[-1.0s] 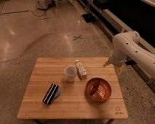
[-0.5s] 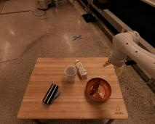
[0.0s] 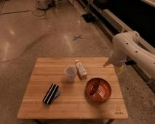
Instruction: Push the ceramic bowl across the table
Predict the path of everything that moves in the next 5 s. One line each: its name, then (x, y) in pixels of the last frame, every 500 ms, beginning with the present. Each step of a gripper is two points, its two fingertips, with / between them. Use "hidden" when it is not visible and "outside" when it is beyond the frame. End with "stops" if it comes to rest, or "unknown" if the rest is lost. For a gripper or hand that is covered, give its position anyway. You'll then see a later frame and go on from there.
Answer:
red-brown ceramic bowl: (99, 90) (99, 90) (99, 90) (99, 90) (99, 90) (99, 90) (99, 90) (101, 91) (104, 94) (105, 98) (106, 102)
dark wrapped snack bar: (95, 88) (95, 88) (95, 88) (95, 88) (95, 88) (95, 88) (95, 88) (97, 89) (100, 92) (101, 97) (102, 100)
robot's right gripper: (117, 74)/(102, 66) (117, 74)/(102, 66) (117, 74)/(102, 66) (113, 81)/(100, 73) (111, 88)/(98, 79) (108, 91)/(96, 81) (106, 94)/(95, 84) (107, 98)/(95, 88) (107, 103)/(95, 94) (108, 109)/(94, 99) (108, 112)/(94, 103)

